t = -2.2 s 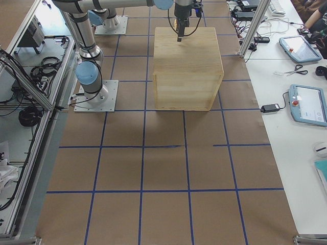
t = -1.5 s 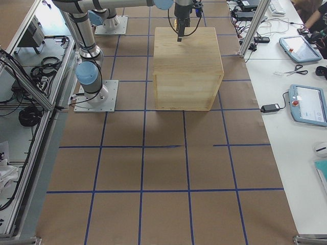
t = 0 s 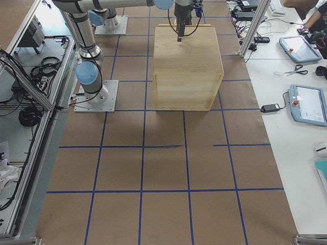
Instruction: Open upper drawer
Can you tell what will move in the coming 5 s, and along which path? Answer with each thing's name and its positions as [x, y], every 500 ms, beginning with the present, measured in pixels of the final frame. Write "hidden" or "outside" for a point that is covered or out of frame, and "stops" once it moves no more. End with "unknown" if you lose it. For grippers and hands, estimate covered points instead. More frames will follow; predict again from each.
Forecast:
wooden upper drawer: [185, 43] [185, 41] [185, 39] [185, 37] [184, 36] [184, 34] [184, 32] [184, 31] [184, 30] stops

